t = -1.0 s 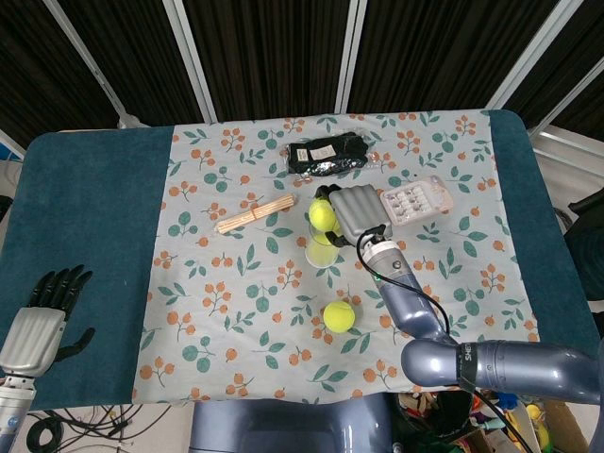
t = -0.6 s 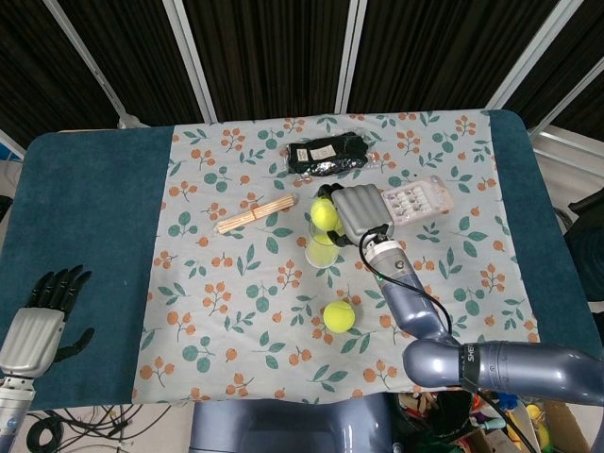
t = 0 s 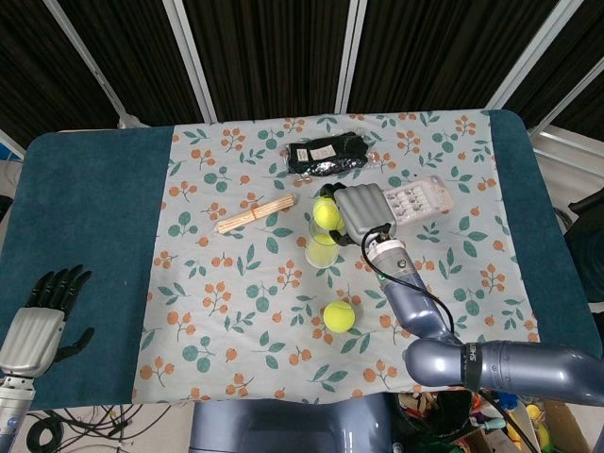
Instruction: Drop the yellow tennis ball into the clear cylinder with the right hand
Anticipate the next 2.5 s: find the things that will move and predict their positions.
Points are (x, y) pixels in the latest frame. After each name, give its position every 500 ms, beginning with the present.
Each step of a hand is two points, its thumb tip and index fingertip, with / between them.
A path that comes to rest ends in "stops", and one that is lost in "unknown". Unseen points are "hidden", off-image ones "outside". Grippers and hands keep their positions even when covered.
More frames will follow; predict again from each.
yellow tennis ball: (329, 213) (326, 219) (326, 236) stops
right hand: (330, 230)/(321, 194) (329, 239)/(316, 198) (327, 248)/(311, 179) (398, 241)/(397, 165) (486, 301)/(492, 229) (502, 345)/(511, 284)

